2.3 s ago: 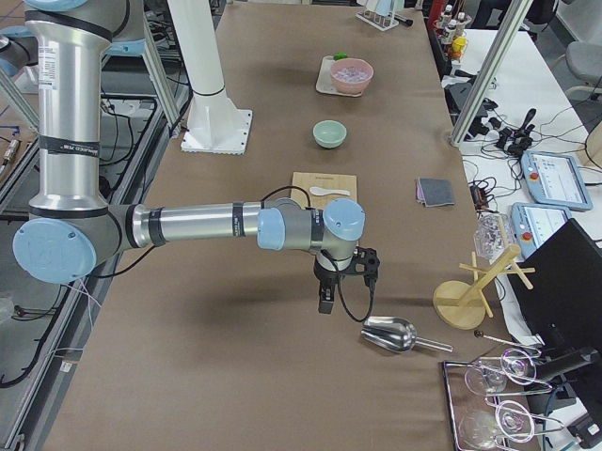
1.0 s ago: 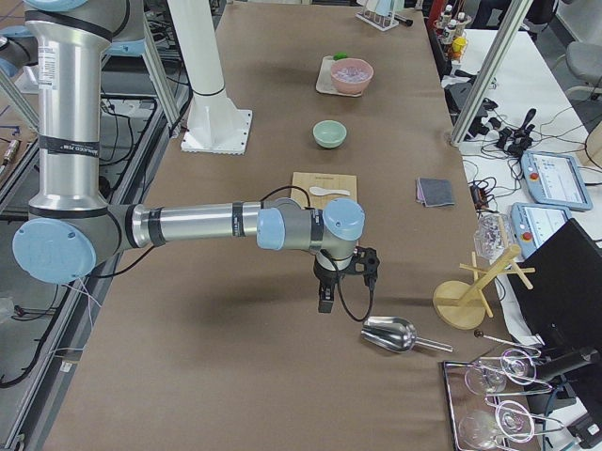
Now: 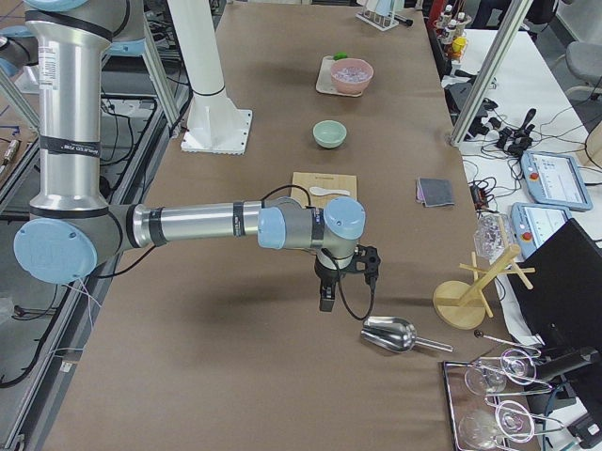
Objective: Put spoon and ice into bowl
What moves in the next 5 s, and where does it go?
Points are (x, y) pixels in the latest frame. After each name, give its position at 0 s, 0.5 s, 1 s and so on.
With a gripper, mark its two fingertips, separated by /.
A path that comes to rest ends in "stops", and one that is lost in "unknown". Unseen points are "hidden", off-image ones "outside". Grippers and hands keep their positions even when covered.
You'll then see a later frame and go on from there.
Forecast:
left gripper: (325, 311)/(326, 307) (325, 311)/(326, 307) (325, 311)/(326, 307) (325, 311)/(326, 307) (337, 293)/(338, 289) (350, 274)/(351, 270) (361, 253)/(362, 249) (359, 221)/(359, 218) (346, 198)/(346, 194) (341, 196)/(341, 193) (339, 199)/(339, 195)
right gripper: outside outside outside outside outside outside outside (362, 16)/(366, 16) (361, 24)/(365, 24) (362, 28)/(365, 28) (362, 30)/(366, 30)

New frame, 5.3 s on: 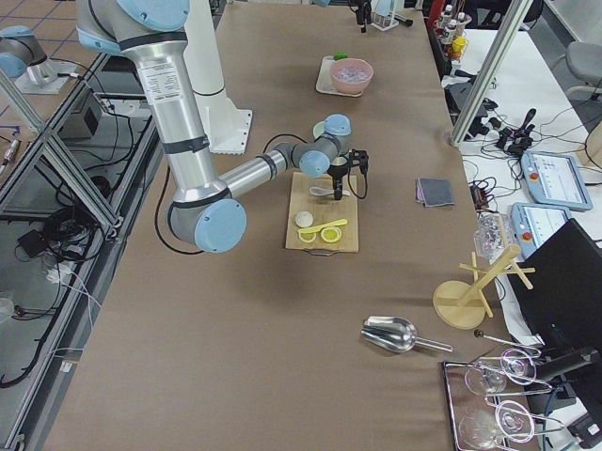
white spoon: (328, 192) (329, 188) (331, 185) (333, 179) (336, 169) (339, 160) (341, 153) (341, 152) (341, 151) (340, 147) (339, 142)
left gripper: (338, 200)/(338, 196) (339, 196)/(339, 192) (341, 191)/(341, 188) (343, 184)/(343, 181) (346, 174)/(346, 171) (349, 165)/(349, 162) (350, 158)/(350, 156) (351, 157)/(351, 155) (352, 155)/(352, 154) (350, 152)/(350, 149) (349, 148)/(349, 145)
right gripper: (362, 32)/(366, 32) (363, 32)/(366, 32) (363, 33)/(367, 33) (362, 35)/(366, 35) (357, 53)/(361, 53) (352, 66)/(356, 66) (347, 72)/(351, 72) (344, 73)/(348, 73) (343, 74)/(345, 74) (344, 70)/(347, 70) (345, 67)/(348, 67)

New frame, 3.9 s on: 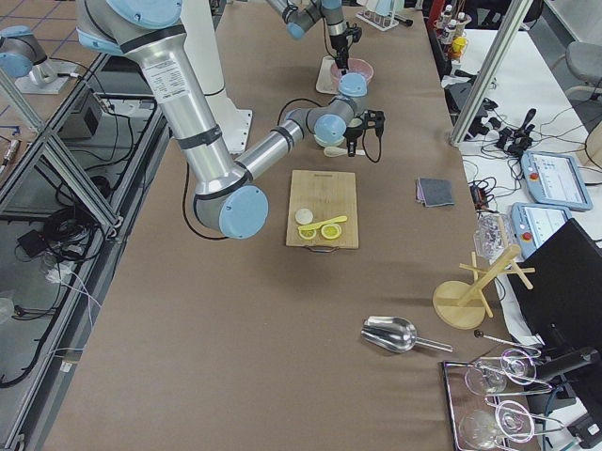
white spoon: (341, 151) (340, 147) (339, 143) (338, 139) (336, 134) (334, 129) (330, 124) (332, 134) stops
left gripper: (352, 156)/(352, 154) (351, 152)/(351, 150) (349, 148)/(349, 146) (348, 144)/(348, 141) (346, 139)/(346, 136) (344, 133)/(344, 132) (340, 129)/(340, 127) (339, 130)/(339, 127) (340, 141)/(342, 137) (341, 151)/(343, 147) (342, 169)/(346, 165)
right gripper: (342, 74)/(345, 74) (344, 71)/(346, 71) (345, 67)/(348, 67) (346, 63)/(349, 63) (335, 82)/(337, 82) (328, 96)/(331, 96) (343, 82)/(346, 82) (350, 57)/(354, 56) outside outside outside

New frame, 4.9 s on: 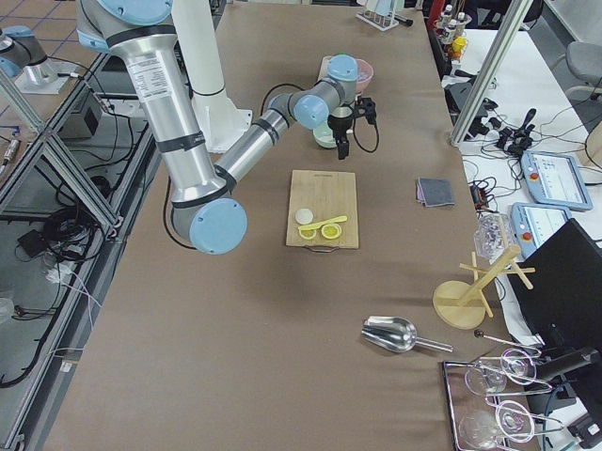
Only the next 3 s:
left gripper: (341, 160)/(345, 156) (346, 221)/(351, 218) (350, 283)/(356, 280) (345, 310)/(350, 307) (337, 325)/(341, 321) (333, 332)/(335, 327) (332, 331)/(335, 326)

